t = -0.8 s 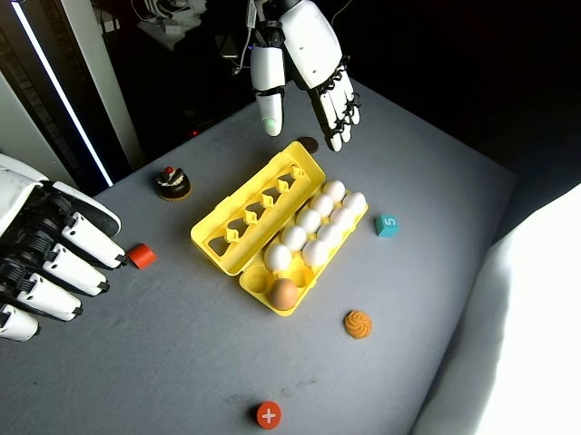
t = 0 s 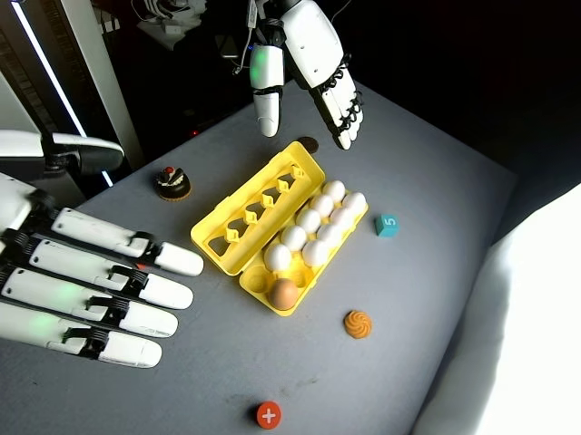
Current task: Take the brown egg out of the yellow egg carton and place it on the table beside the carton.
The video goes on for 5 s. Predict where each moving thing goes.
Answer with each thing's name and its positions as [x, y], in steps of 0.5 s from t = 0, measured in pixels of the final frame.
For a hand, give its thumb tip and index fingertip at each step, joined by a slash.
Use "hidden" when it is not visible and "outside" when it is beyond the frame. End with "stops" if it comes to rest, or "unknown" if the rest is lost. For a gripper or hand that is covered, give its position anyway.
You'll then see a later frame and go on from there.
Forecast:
left robot hand: [119, 156]/[200, 266] [171, 205]/[238, 274] [223, 253]/[277, 282] [257, 284]/[302, 286] [263, 286]/[305, 285] [269, 289]/[308, 284] [273, 291]/[309, 285] [275, 293]/[307, 287] [277, 293]/[308, 286] [278, 298]/[311, 290] [255, 312]/[293, 306]

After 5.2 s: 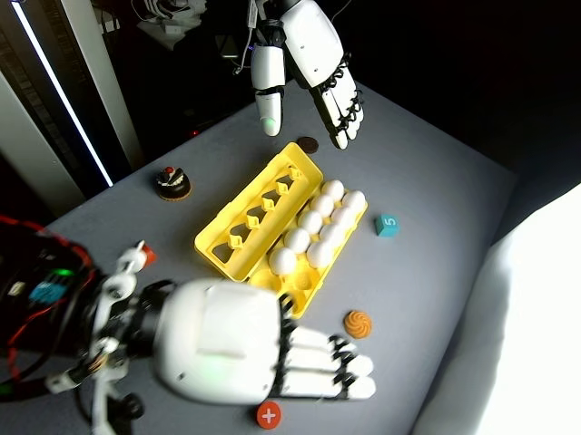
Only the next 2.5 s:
left robot hand: [241, 320]/[280, 314] [238, 329]/[275, 323] [236, 337]/[271, 333] [228, 340]/[270, 341] [182, 316]/[232, 351] [134, 290]/[181, 354]

